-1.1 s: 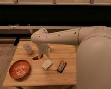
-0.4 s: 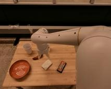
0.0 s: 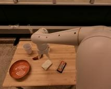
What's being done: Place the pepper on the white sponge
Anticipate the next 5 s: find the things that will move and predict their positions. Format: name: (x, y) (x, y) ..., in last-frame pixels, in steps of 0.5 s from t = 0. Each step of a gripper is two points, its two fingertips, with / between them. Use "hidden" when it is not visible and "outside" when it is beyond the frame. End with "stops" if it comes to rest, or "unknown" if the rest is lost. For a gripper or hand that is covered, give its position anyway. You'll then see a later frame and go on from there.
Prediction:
dark red pepper: (38, 57) (38, 57) (38, 57) (38, 57) (38, 57) (38, 57) (37, 58) (38, 58) (38, 57) (41, 60) (44, 64)
robot's right gripper: (39, 59)/(50, 57) (39, 59)/(50, 57) (37, 56)/(47, 55) (35, 55)/(44, 55) (35, 55)/(44, 56) (35, 56)/(43, 57) (38, 57)/(41, 57) (38, 57)/(39, 57) (39, 56)/(40, 56) (42, 60)/(43, 60) (45, 63)/(46, 63)

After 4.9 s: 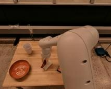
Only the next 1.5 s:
dark red pepper: (44, 63) (45, 64) (45, 64) (46, 64)
robot's right gripper: (45, 62)/(46, 63) (45, 63)/(49, 64) (42, 61)/(52, 65) (42, 61)/(53, 65)

